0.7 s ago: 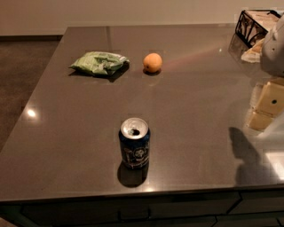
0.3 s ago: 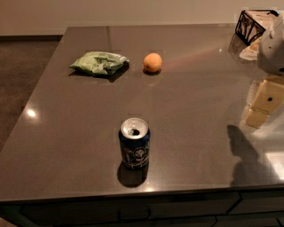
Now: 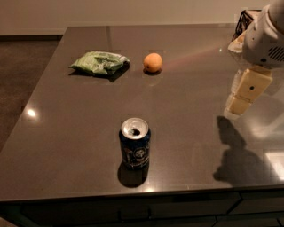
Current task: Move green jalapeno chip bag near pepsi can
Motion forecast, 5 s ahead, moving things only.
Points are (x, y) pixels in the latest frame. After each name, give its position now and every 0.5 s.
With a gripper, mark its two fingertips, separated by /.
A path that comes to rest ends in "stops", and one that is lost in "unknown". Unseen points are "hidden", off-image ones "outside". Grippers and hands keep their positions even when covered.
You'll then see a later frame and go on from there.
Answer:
robot gripper: (230, 117)/(230, 99) (202, 97)/(204, 81) (177, 86)/(181, 71) (154, 79)/(159, 65) (130, 73)/(137, 60) (119, 76)/(126, 62) (107, 78)/(115, 64) (105, 79)/(113, 63) (103, 79)/(111, 62) (109, 72)/(113, 63) (114, 67)/(115, 63)

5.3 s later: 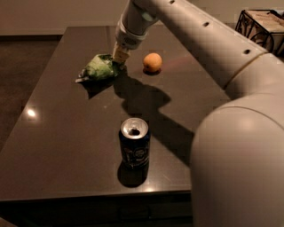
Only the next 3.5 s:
green chip bag: (101, 68) (105, 72) (115, 77) (126, 86) (134, 97) (142, 103) (142, 106) (139, 107)
robot gripper: (118, 63)/(118, 59) (123, 68)/(123, 63) (134, 72)/(134, 67) (146, 81)/(146, 76) (157, 92)/(156, 87) (165, 101)/(164, 95) (165, 107)/(166, 92) (163, 111)/(165, 87)

